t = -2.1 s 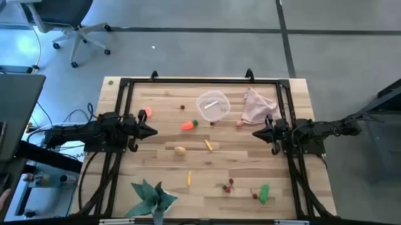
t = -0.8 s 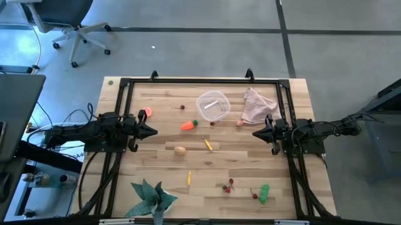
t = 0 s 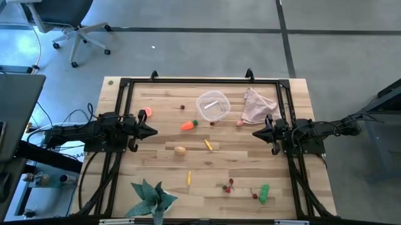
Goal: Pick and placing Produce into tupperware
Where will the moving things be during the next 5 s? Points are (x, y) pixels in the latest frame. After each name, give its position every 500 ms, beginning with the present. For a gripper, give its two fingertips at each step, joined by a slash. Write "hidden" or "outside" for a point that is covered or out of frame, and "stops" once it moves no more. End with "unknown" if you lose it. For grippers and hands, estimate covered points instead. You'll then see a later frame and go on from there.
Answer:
robot's left gripper: (158, 133)/(158, 133) (158, 133)/(158, 133) (158, 133)/(158, 133) (158, 133)/(158, 133) (158, 133)/(158, 133) (158, 133)/(158, 133) (158, 133)/(158, 133) (156, 129)/(156, 129) (152, 126)/(152, 126) stops
robot's right gripper: (252, 134)/(252, 134) (252, 134)/(252, 134) (252, 134)/(252, 134) (252, 134)/(252, 134) (252, 134)/(252, 134) (252, 134)/(252, 134) (252, 134)/(252, 134) (253, 132)/(253, 132) (264, 107)/(264, 107) (239, 94)/(239, 94) (212, 101)/(212, 101)

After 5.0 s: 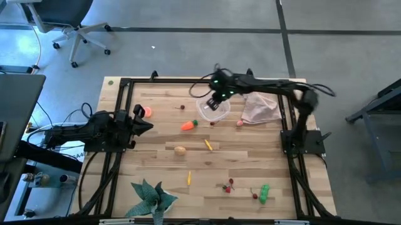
clear plastic tupperware: (213, 106) (214, 108) (214, 114) (214, 122) (213, 123) (212, 118) stops
dark red cherry: (212, 123) (212, 124) (213, 130) (215, 138) stops
robot's right gripper: (211, 102)/(211, 102) (211, 117)/(211, 117) (209, 128)/(209, 128) (209, 130)/(209, 130) (210, 113)/(210, 113) (209, 107)/(209, 107) (207, 109)/(207, 109) (215, 104)/(215, 104) (240, 120)/(240, 120) (244, 122)/(244, 122) (245, 124)/(245, 124)

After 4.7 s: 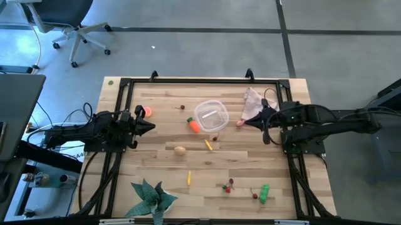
robot's left gripper: (156, 126)/(156, 126) (156, 127)/(156, 127) (158, 120)/(158, 120) (153, 104)/(153, 104) (156, 103)/(156, 103) (150, 103)/(150, 103) (148, 103)/(148, 103) (143, 111)/(143, 111) (149, 111)/(149, 111) (148, 109)/(151, 109) (140, 110)/(150, 109)

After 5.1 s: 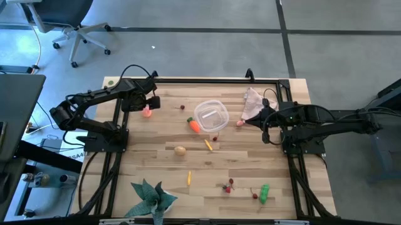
robot's left gripper: (140, 110)/(150, 109) (140, 112)/(153, 111) (140, 114)/(153, 113) (141, 113)/(154, 112) (140, 112)/(153, 112) (143, 113)/(152, 112) (143, 113)/(152, 112) (144, 113)/(151, 113) (144, 113)/(151, 113) (144, 112)/(151, 112) (155, 105)/(162, 105)

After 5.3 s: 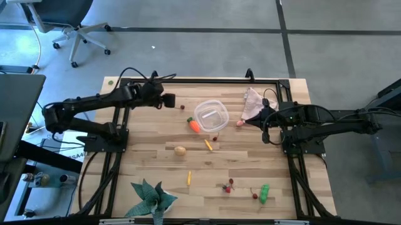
robot's left gripper: (166, 98)/(173, 99) (188, 99)/(195, 102) (205, 107)/(212, 111) (207, 114)/(213, 118) (206, 117)/(212, 121) (206, 117)/(212, 122) (206, 119)/(212, 124) (206, 118)/(213, 124) (207, 111)/(214, 116) (192, 103)/(199, 110) (179, 103)/(186, 110)

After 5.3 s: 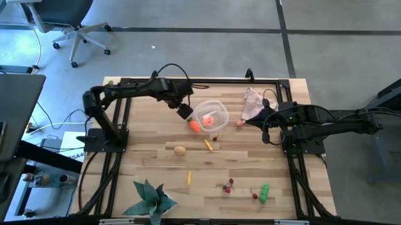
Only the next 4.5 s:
clear plastic tupperware: (211, 116) (211, 116) (211, 116) (211, 116) (211, 116) (211, 116) (211, 116) (211, 116) (211, 116) (202, 116)
pink toy peach: (208, 121) (208, 121) (208, 121) (208, 121) (208, 121) (208, 121) (208, 121) (208, 121) hidden (199, 119)
orange toy carrot: (194, 125) (194, 125) (194, 125) (194, 125) (194, 125) (194, 125) (194, 125) (194, 125) (194, 125) (182, 127)
robot's left gripper: (176, 104)/(183, 110) (179, 104)/(185, 110) (180, 103)/(185, 110) (181, 105)/(186, 111) (184, 104)/(190, 111) (191, 111)/(196, 119) (192, 109)/(200, 114) (199, 113)/(206, 118) (201, 117)/(208, 122) (193, 109)/(201, 112)

